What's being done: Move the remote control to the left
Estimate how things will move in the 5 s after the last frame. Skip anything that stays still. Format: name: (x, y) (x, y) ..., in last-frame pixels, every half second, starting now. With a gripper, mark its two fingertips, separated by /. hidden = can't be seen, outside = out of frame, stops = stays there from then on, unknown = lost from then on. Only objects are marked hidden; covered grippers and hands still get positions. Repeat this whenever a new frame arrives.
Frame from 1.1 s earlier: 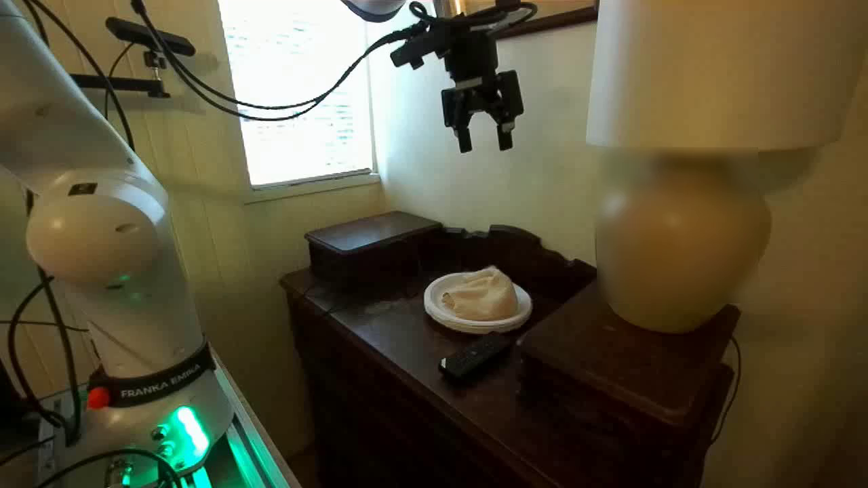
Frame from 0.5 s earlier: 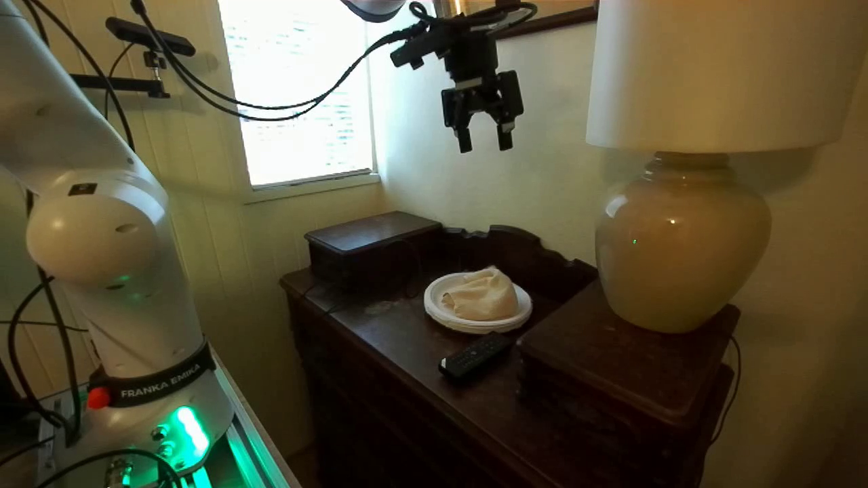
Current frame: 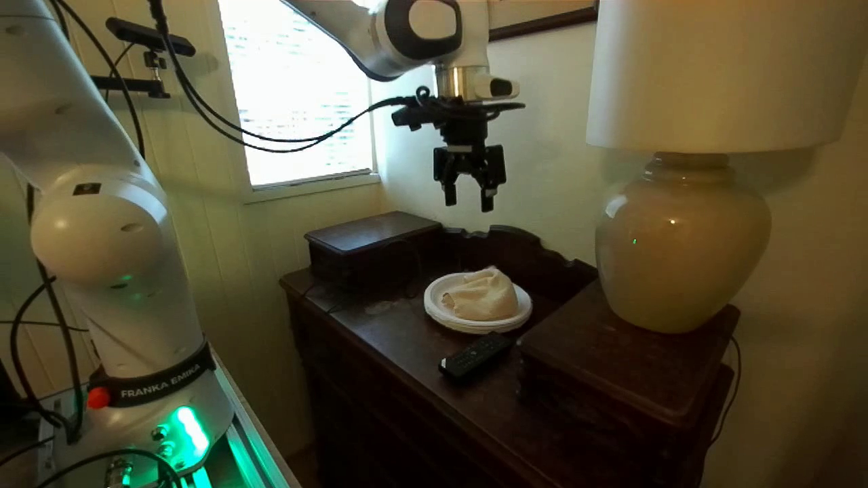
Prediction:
black remote control: (476, 357) (476, 357) (476, 357) (476, 357) (476, 357) (476, 357) (476, 357) (461, 328) (444, 295) (409, 256) (353, 209)
gripper: (487, 211)/(454, 206) (472, 264)/(441, 251) (472, 273)/(441, 259) (477, 287)/(444, 273) (490, 323)/(457, 306) (487, 354)/(455, 334) (487, 368)/(455, 347) (483, 370)/(462, 357) (471, 328)/(451, 319) (416, 250)/(393, 249) (360, 207)/(338, 209)

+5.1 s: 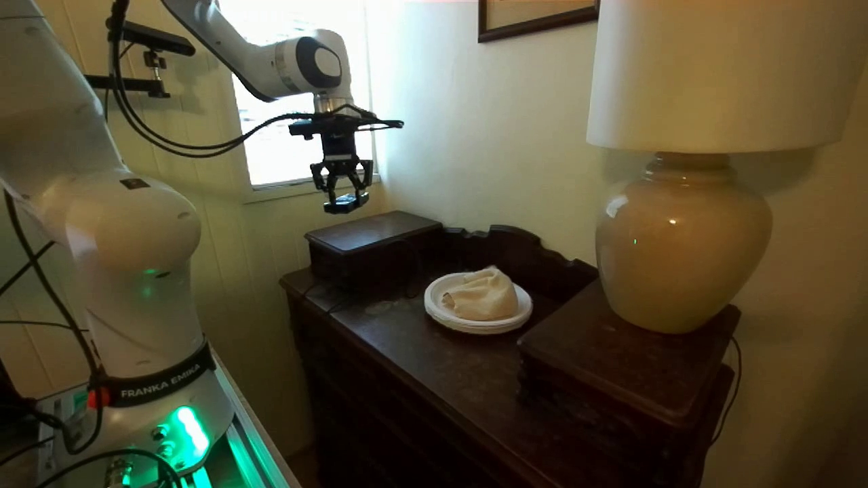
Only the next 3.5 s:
black remote control: (346, 203) (353, 207) (361, 211) (368, 214) (374, 218) (373, 225) stops
gripper: (360, 206)/(337, 208) (364, 209)/(341, 210) (376, 215)/(355, 215) (381, 219)/(362, 219) (386, 223)/(367, 223) (387, 224)/(364, 224) (388, 207)/(359, 208) (390, 166)/(361, 168)

